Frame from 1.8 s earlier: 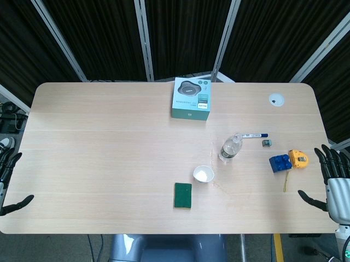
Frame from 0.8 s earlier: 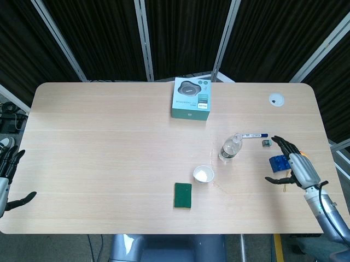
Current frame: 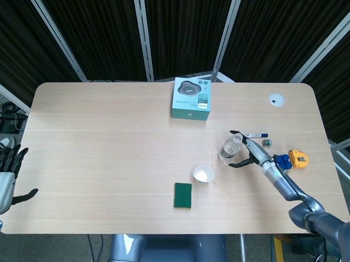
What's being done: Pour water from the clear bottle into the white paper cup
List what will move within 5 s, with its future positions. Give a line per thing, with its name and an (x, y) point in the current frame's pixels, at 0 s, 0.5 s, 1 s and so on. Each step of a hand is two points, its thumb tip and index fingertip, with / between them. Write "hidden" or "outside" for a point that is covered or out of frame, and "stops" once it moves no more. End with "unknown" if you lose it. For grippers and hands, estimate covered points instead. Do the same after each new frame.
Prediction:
clear plastic water bottle: (231, 147) (231, 147) (231, 145) (236, 144) (246, 149) (246, 159) (241, 160) (241, 159) (242, 158) stops
right robot hand: (229, 164)/(230, 132) (223, 158)/(227, 127) (220, 152)/(225, 128) (225, 149)/(229, 135) (238, 157)/(239, 141) (243, 169)/(241, 148) (239, 170)/(235, 149) (238, 169)/(233, 148) stops

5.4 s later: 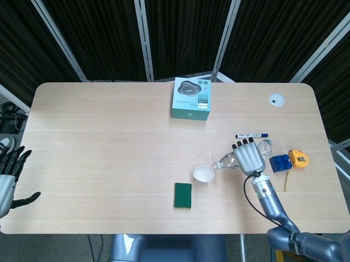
clear plastic water bottle: (244, 156) (244, 156) (241, 157) (234, 155) (230, 149) (231, 145) (231, 146) (233, 146) stops
right robot hand: (239, 167)/(232, 145) (239, 167)/(233, 145) (236, 168)/(231, 146) (227, 164)/(226, 144) (219, 155)/(223, 139) (218, 148)/(223, 136) (218, 150)/(224, 135) (219, 153)/(229, 127) (226, 156)/(237, 124) (246, 166)/(253, 131) (271, 180)/(280, 143)

